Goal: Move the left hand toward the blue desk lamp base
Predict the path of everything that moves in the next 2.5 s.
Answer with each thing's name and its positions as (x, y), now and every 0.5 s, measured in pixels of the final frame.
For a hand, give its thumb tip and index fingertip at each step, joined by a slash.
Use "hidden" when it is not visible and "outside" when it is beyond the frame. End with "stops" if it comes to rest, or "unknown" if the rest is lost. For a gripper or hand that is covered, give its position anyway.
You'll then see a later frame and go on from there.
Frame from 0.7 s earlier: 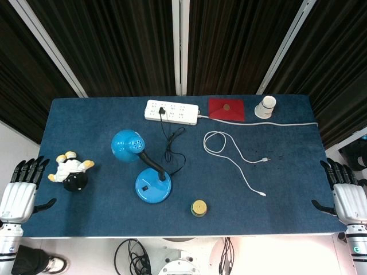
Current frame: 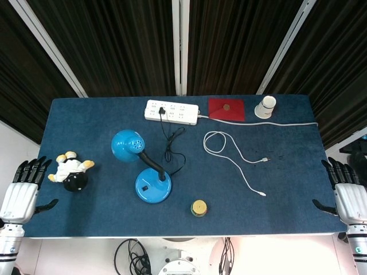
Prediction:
left hand: (57, 200)/(51, 160) (86, 204)/(87, 169) (113, 202)/(123, 175) (123, 204)/(137, 180) (127, 207)/(143, 187) (128, 209)/(145, 188)
right hand: (313, 201)/(322, 160) (313, 201)/(322, 161) (315, 200)/(325, 161) (318, 200)/(329, 160) stops

